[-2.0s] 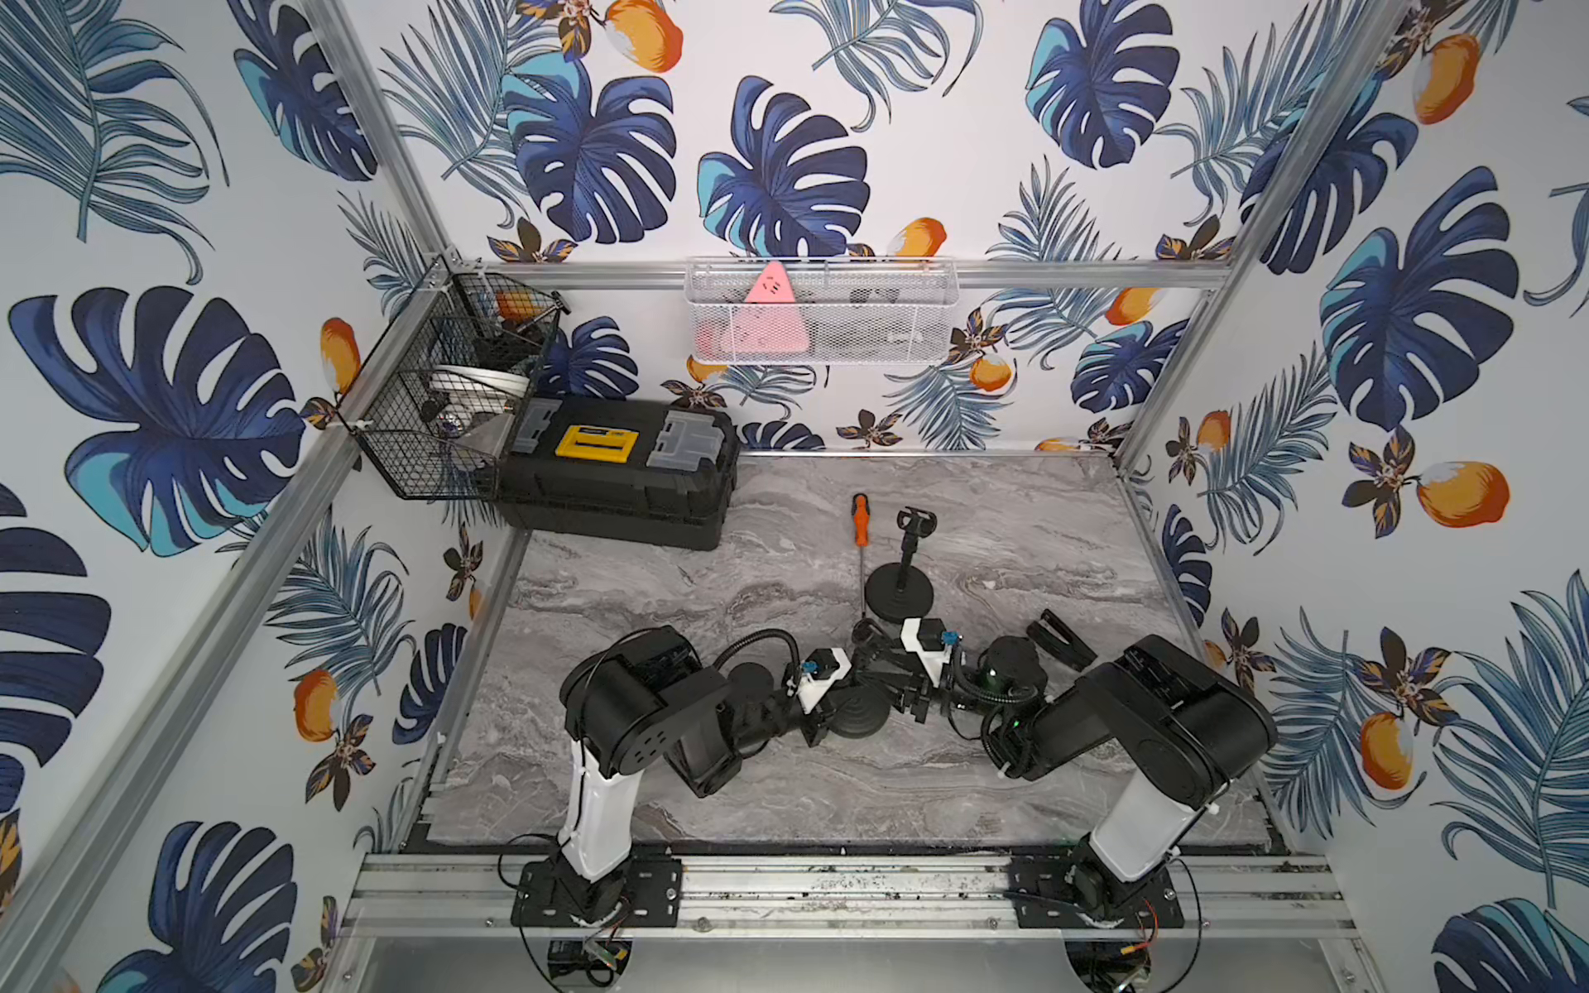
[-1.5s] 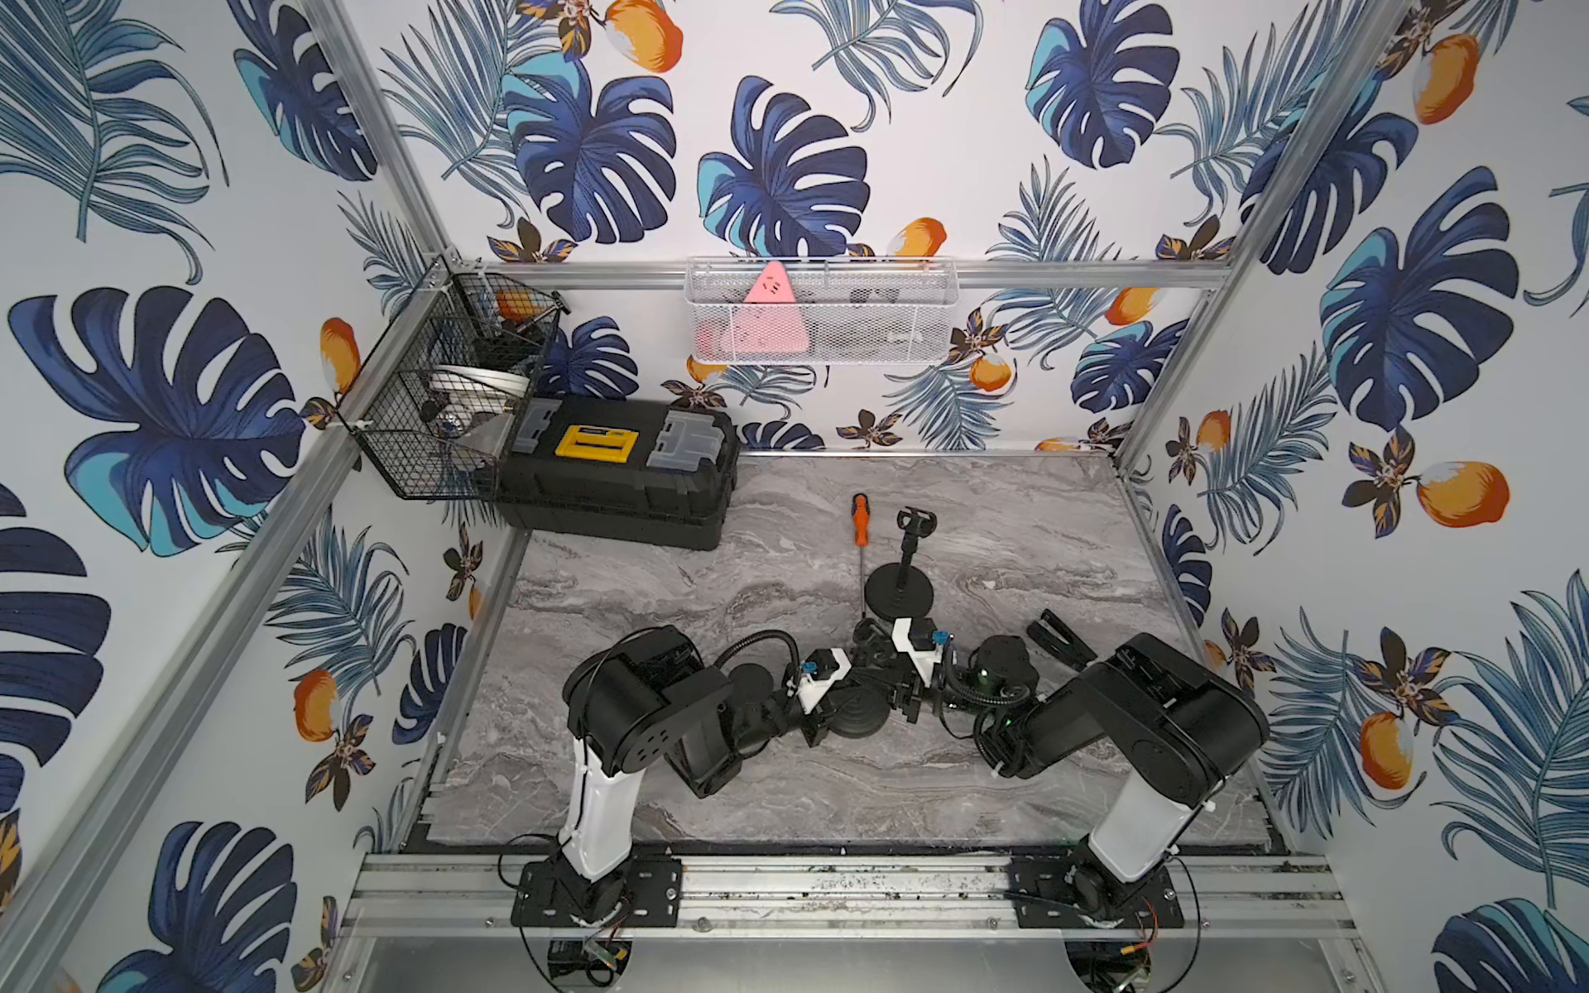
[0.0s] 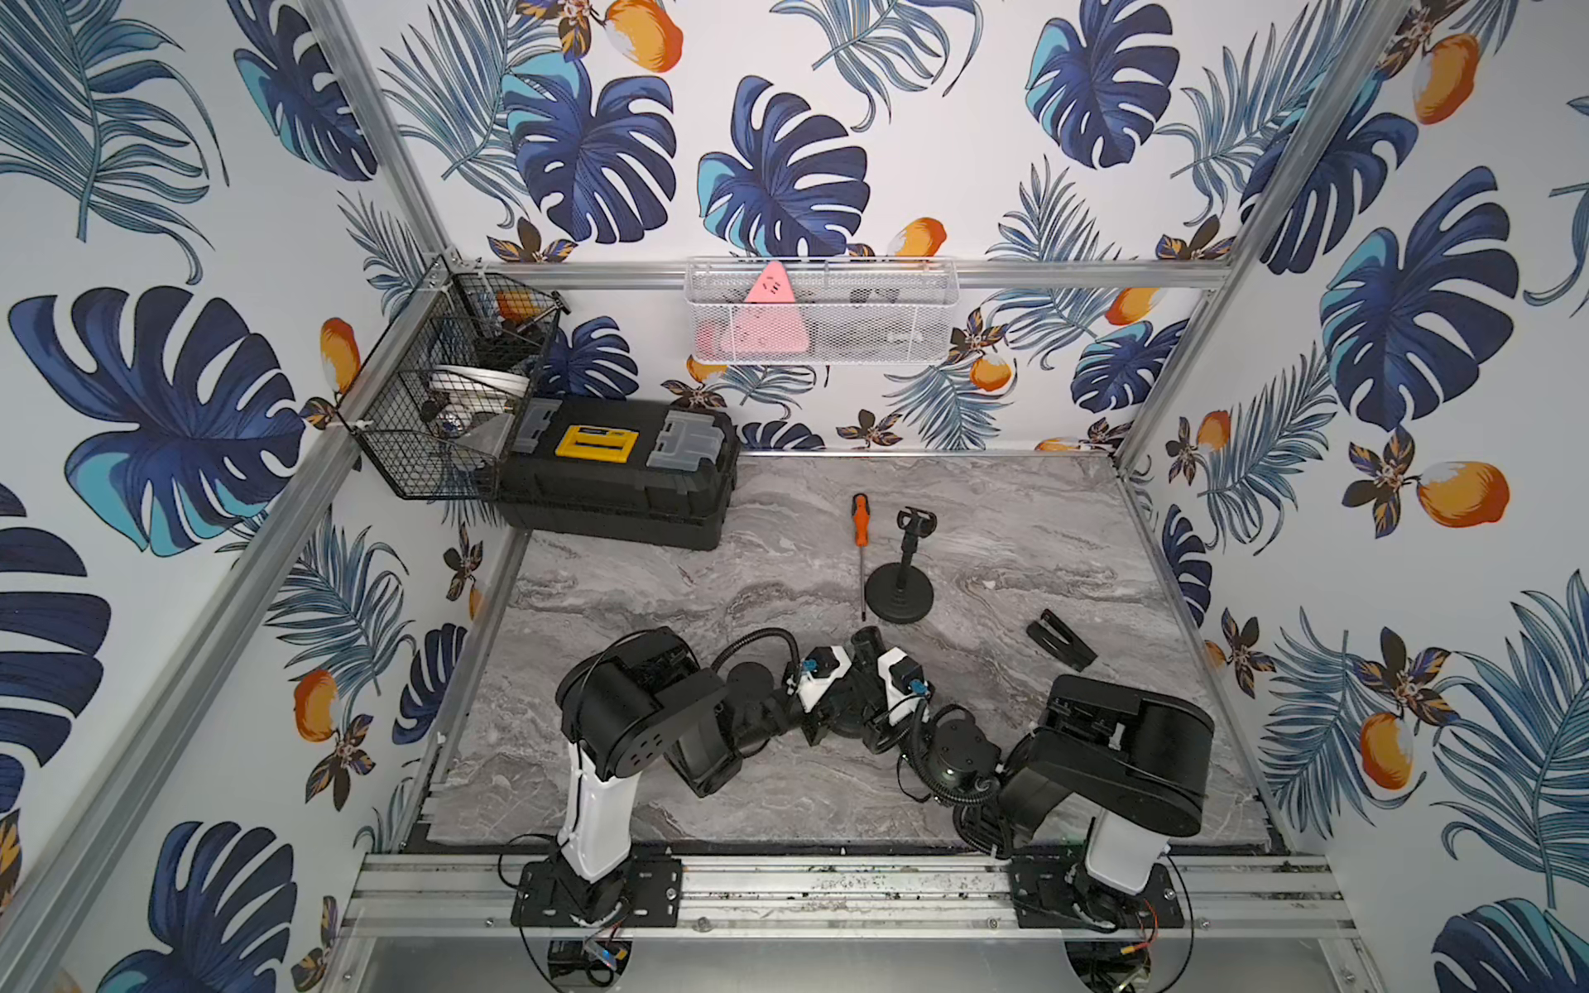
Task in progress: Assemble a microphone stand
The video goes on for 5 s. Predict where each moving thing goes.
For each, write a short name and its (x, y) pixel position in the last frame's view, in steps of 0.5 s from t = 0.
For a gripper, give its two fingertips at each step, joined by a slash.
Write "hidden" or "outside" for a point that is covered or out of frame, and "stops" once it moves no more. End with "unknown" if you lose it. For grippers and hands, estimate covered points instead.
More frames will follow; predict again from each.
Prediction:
robot's right gripper: (851, 665)/(864, 657) (847, 685)/(881, 660) (878, 670)/(900, 642) (856, 697)/(868, 663) (852, 679)/(857, 664) (855, 674)/(859, 666) (851, 670)/(857, 663) (852, 670)/(860, 665) (841, 685)/(874, 659) (876, 677)/(896, 650) (857, 701)/(868, 670)

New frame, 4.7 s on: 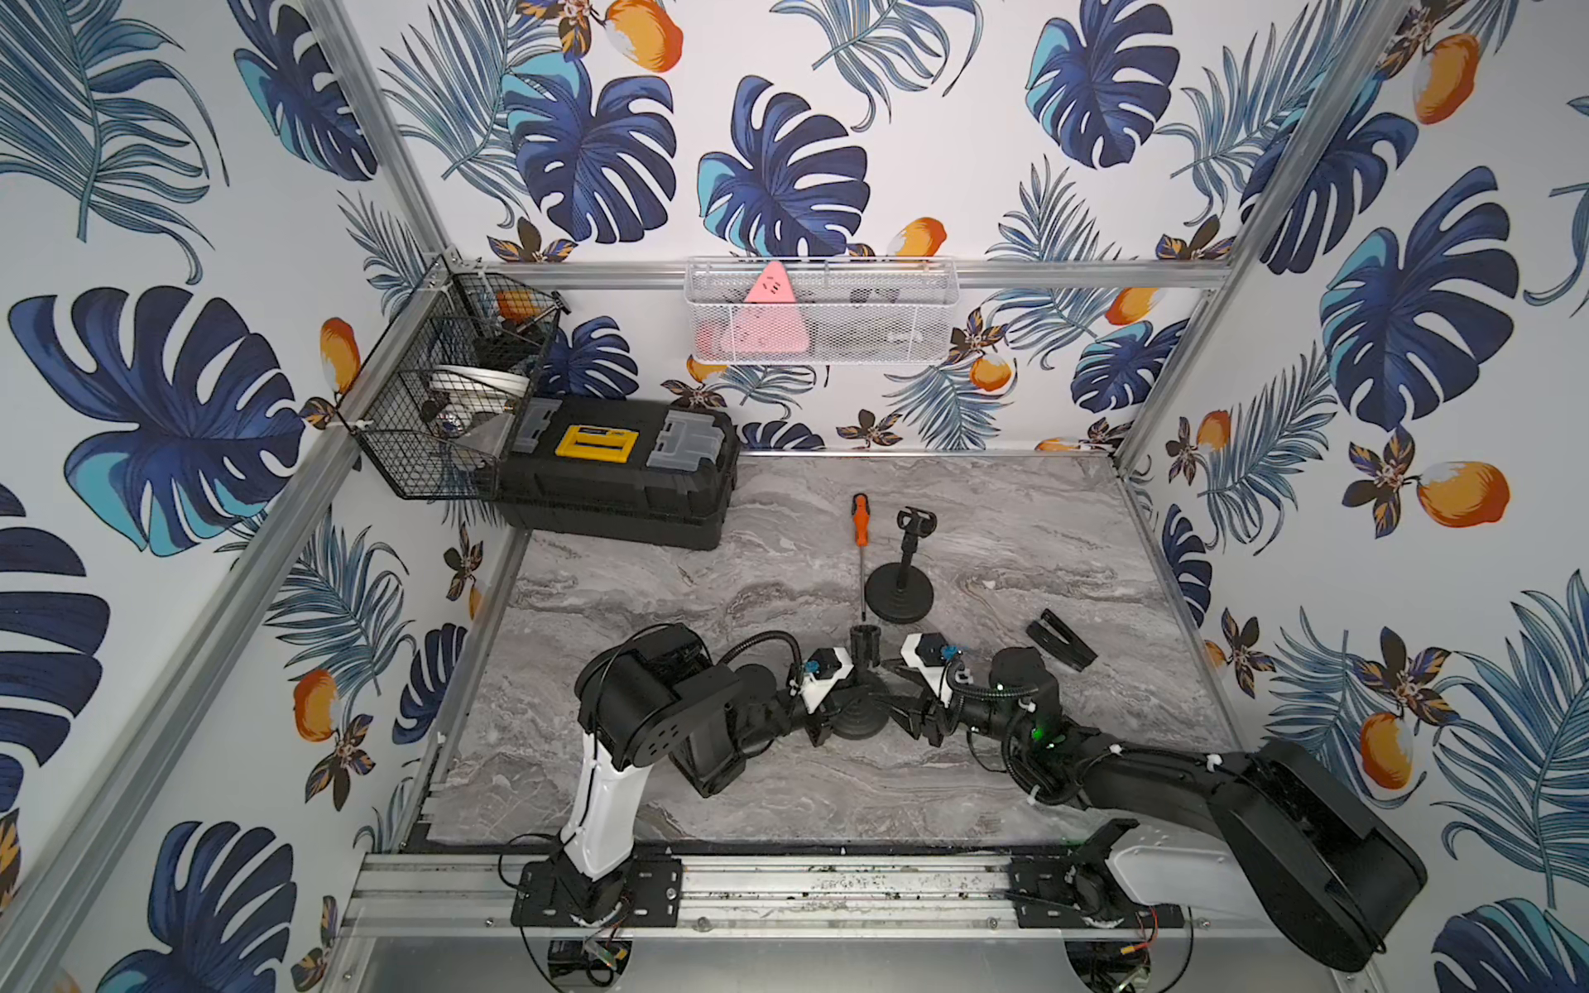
robot's right gripper: (869, 695)/(884, 665) (851, 690)/(862, 660) (847, 680)/(851, 666) (849, 679)/(851, 671) (842, 678)/(848, 672) (844, 678)/(859, 666) (873, 674)/(897, 648) (856, 697)/(867, 666) (851, 684)/(856, 665) (844, 670)/(845, 668) (846, 670)/(849, 662)

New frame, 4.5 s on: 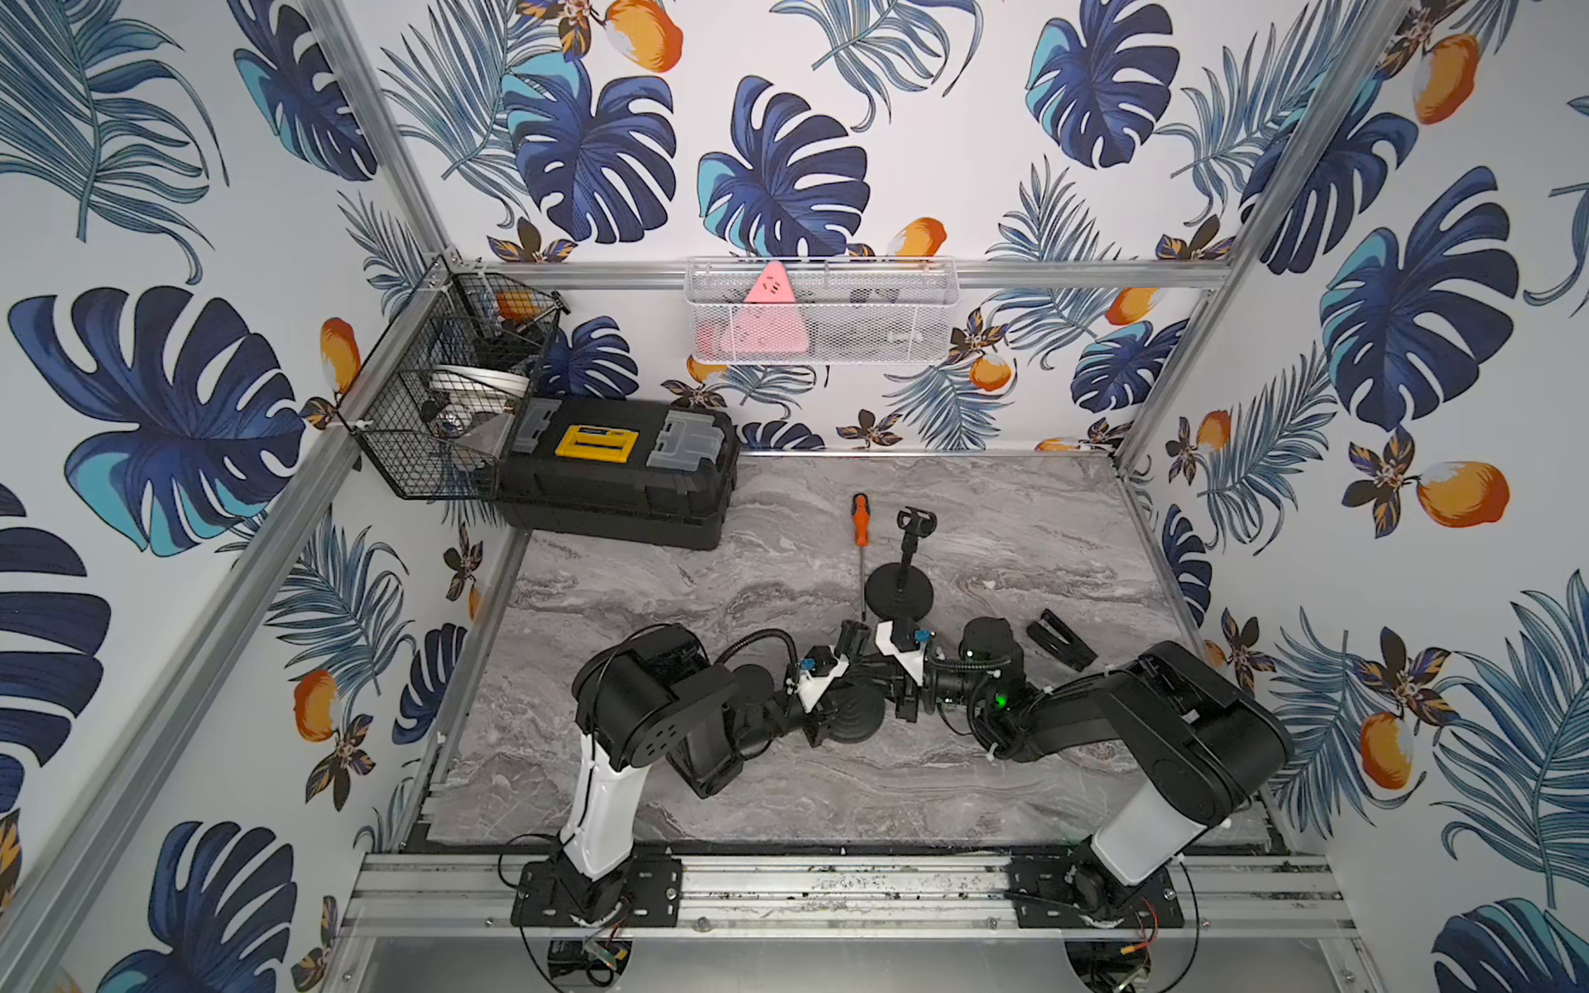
robot's right gripper: (844, 670)/(845, 668) (846, 670)/(849, 662) (836, 662)/(842, 656) (835, 660)/(842, 654) (832, 688)/(860, 658) (862, 688)/(881, 658) (848, 687)/(859, 659) stops

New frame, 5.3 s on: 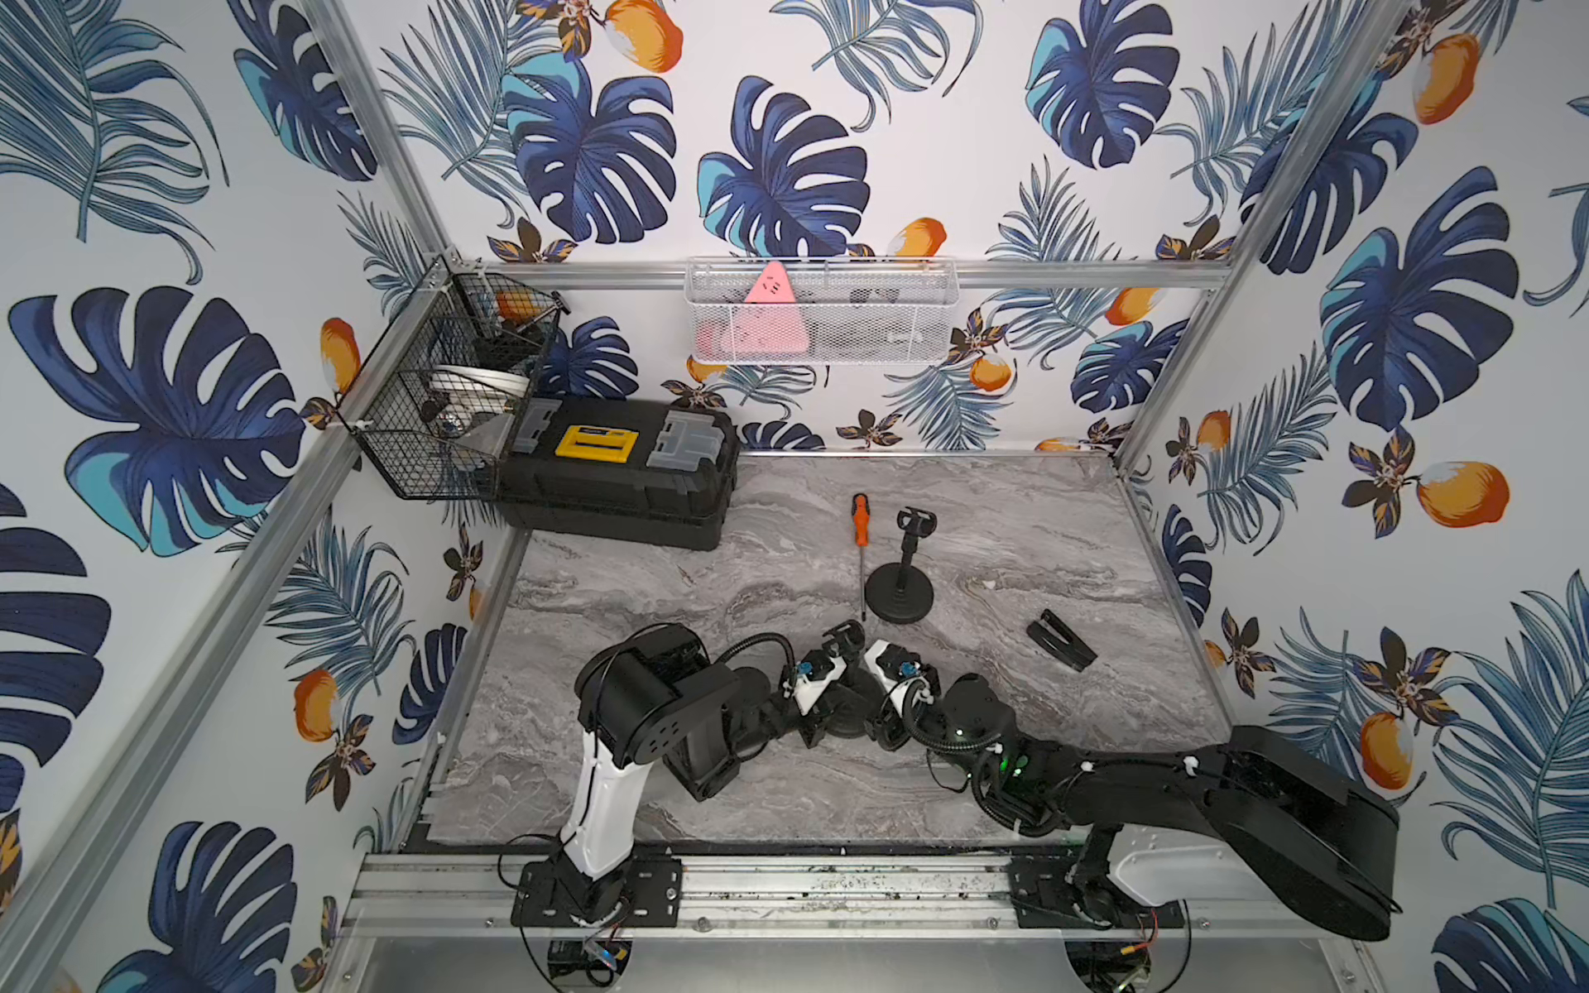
robot's right gripper: (841, 684)/(870, 652) (849, 697)/(862, 665) (843, 685)/(849, 664) (839, 675)/(841, 667) (840, 681)/(844, 673) (836, 675)/(843, 669) (831, 690)/(857, 669) (859, 695)/(874, 671) (849, 682)/(856, 661) (848, 686)/(850, 668) (843, 672)/(844, 668)

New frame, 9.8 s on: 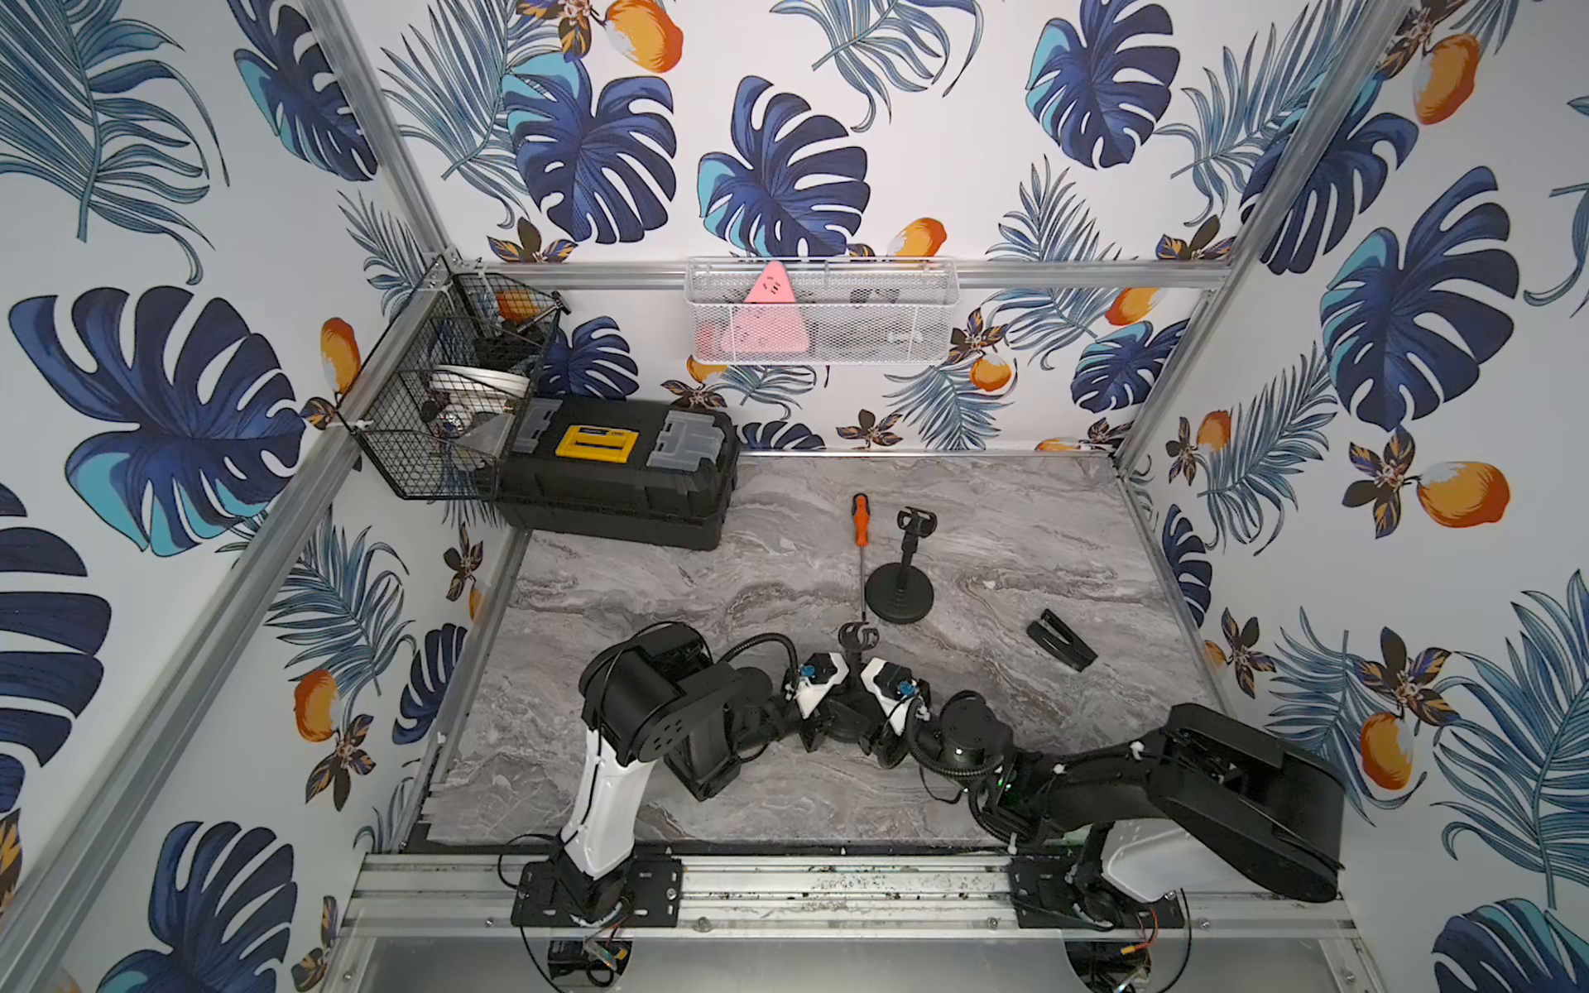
black round stand base: (849, 712) (851, 712) (853, 712) (854, 712) (853, 716) (851, 717) (848, 716) (851, 706) (861, 685) (863, 668) (847, 660)
black pole with mic clip: (857, 660) (859, 660) (857, 659) (855, 658) (857, 662) (855, 665) (849, 664) (847, 656) (862, 637) (876, 618) (862, 611)
robot's left gripper: (857, 686)/(862, 696) (858, 687)/(863, 696) (858, 687)/(864, 697) (859, 687)/(864, 696) (858, 688)/(865, 701) (858, 688)/(864, 700) (857, 688)/(862, 697) (838, 677)/(857, 707) (798, 675)/(828, 699) (779, 643)/(816, 649) (800, 666)/(825, 655)
robot's right gripper: (832, 700)/(859, 667) (861, 700)/(872, 670) (848, 690)/(853, 664) (840, 681)/(842, 667) (846, 681)/(847, 672) (840, 679)/(844, 671) (838, 674)/(846, 668) (832, 675)/(839, 668) (860, 634)/(867, 626) (858, 638)/(864, 629) (846, 626)/(851, 616)

